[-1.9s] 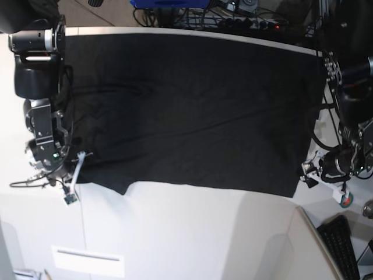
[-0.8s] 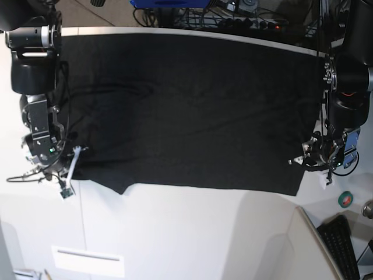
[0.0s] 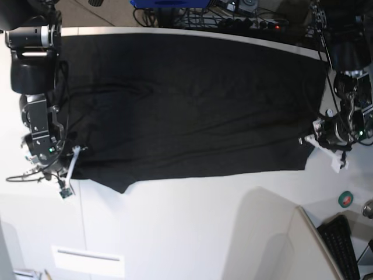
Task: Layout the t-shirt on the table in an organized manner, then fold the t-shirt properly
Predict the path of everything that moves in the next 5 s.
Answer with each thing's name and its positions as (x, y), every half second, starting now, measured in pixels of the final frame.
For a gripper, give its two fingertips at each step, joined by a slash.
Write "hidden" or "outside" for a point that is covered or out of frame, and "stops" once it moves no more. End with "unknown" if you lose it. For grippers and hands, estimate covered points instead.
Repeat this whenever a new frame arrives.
black t-shirt: (186, 107) (182, 100) (182, 100) (182, 100) (182, 100) (183, 101) (183, 103) (185, 117) (182, 122) (176, 122) (173, 120)
robot's left gripper: (310, 138)/(309, 138) (322, 103)/(311, 106) (329, 130)/(311, 137) (320, 141)/(302, 147) (318, 139)/(300, 145) (316, 138)/(297, 142) (296, 149)/(294, 149) (299, 204)/(298, 204) (297, 211)/(296, 211) (294, 200)/(293, 200) (292, 189)/(291, 189)
robot's right gripper: (63, 178)/(63, 178) (63, 178)/(63, 178) (63, 178)/(63, 178) (63, 178)/(63, 178) (63, 178)/(63, 178) (63, 178)/(63, 178) (63, 178)/(63, 178) (60, 194)/(60, 194) (59, 188)/(59, 188) (45, 196)/(45, 196) (44, 183)/(44, 183)

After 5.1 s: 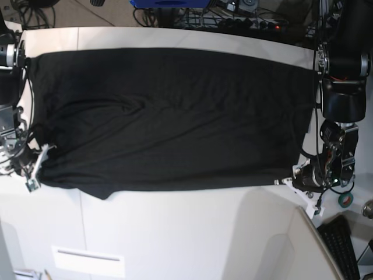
black t-shirt: (172, 120) (172, 116) (171, 113) (171, 107) (171, 100) (173, 97) stops
robot's left gripper: (291, 185)/(290, 185) (299, 174)/(298, 174) (313, 173)/(311, 173) (315, 163)/(313, 163) (324, 138)/(322, 138) (325, 125)/(324, 125) (326, 112)/(324, 112) (343, 113)/(328, 114) (364, 110)/(364, 110) (363, 109)/(363, 109) (364, 104)/(364, 104)
robot's right gripper: (39, 183)/(39, 183) (38, 177)/(38, 177) (40, 177)/(40, 177) (29, 169)/(29, 169) (31, 142)/(30, 142) (36, 124)/(35, 124) (37, 106)/(37, 106) (50, 105)/(27, 116) (37, 152)/(37, 152) (76, 164)/(56, 168) (84, 161)/(69, 163)

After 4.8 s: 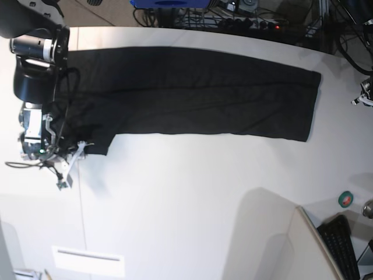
black t-shirt: (174, 95) (174, 95) (175, 94) (175, 94) (175, 94) (175, 94) (176, 94) (185, 96) (194, 98) (183, 97) (180, 97)
robot's left gripper: (364, 104)/(364, 104) (363, 104)/(363, 104) (364, 106)/(364, 106) (372, 104)/(353, 115) (353, 115)/(333, 127) (314, 114)/(291, 117) (311, 114)/(298, 115) (319, 116)/(318, 116) (307, 124)/(305, 123) (251, 114)/(250, 114) (230, 120)/(228, 119)
robot's right gripper: (83, 160)/(68, 163) (75, 158)/(75, 158) (66, 136)/(65, 136) (90, 105)/(75, 109) (71, 123)/(71, 123) (72, 127)/(72, 127) (72, 127)/(72, 127) (72, 130)/(72, 130) stops

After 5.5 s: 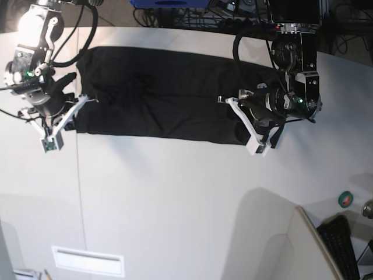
robot's left gripper: (230, 116)/(228, 115) (232, 131)/(209, 124) (252, 101)/(252, 101) (202, 76)/(202, 76) (305, 114)/(305, 114) (310, 109)/(310, 109) (288, 117)/(288, 117) (288, 117)/(288, 117) (289, 117)/(289, 117) (280, 118)/(280, 118) (272, 117)/(272, 117)
robot's right gripper: (71, 132)/(71, 132) (71, 135)/(71, 135) (72, 133)/(72, 133) (71, 133)/(71, 133) (43, 131)/(43, 131) (72, 108)/(59, 101) (85, 98)/(73, 93) (86, 102)/(74, 97) (106, 107)/(94, 101) (108, 104)/(96, 98) (103, 102)/(95, 99)

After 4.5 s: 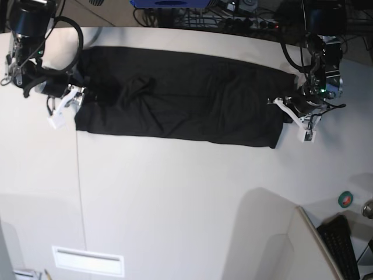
black t-shirt: (181, 97) (180, 97) (166, 95) (154, 96) (161, 98) (180, 97) (194, 96) (195, 96) (199, 95) (203, 95) (207, 95)
robot's left gripper: (280, 118)/(280, 118) (272, 117)/(272, 117) (250, 117)/(250, 117) (245, 109)/(245, 109) (258, 106)/(258, 106) (290, 95)/(290, 95) (266, 97)/(265, 97) (253, 98)/(253, 98) (266, 92)/(266, 92) (263, 92)/(263, 91) (257, 93)/(257, 93)
robot's right gripper: (108, 104)/(96, 98) (103, 102)/(95, 99) (101, 104)/(93, 101) (79, 109)/(78, 109) (83, 123)/(81, 123) (147, 108)/(145, 108) (175, 114)/(173, 113) (197, 120)/(195, 119) (216, 115)/(213, 115) (211, 123)/(208, 123) (224, 121)/(221, 121)

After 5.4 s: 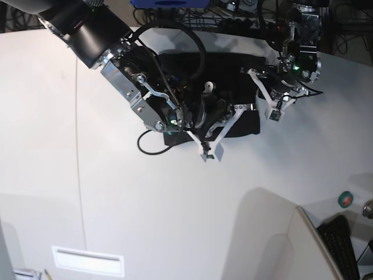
robot's left gripper: (257, 93)/(256, 93) (266, 92)/(265, 92) (349, 76)/(349, 76) (355, 66)/(354, 66) (368, 60)/(368, 60) (368, 60)/(368, 60) (369, 60)/(369, 60) (369, 59)/(369, 59) (369, 59)/(369, 59) (367, 60)/(367, 60) (316, 83)/(314, 82)
robot's right gripper: (231, 117)/(229, 117) (229, 118)/(227, 118) (243, 115)/(226, 115) (269, 96)/(253, 103) (189, 118)/(189, 118) (235, 77)/(235, 77) (222, 99)/(222, 100) (265, 88)/(265, 88) (211, 128)/(211, 128) (271, 145)/(271, 145) (181, 143)/(181, 143)

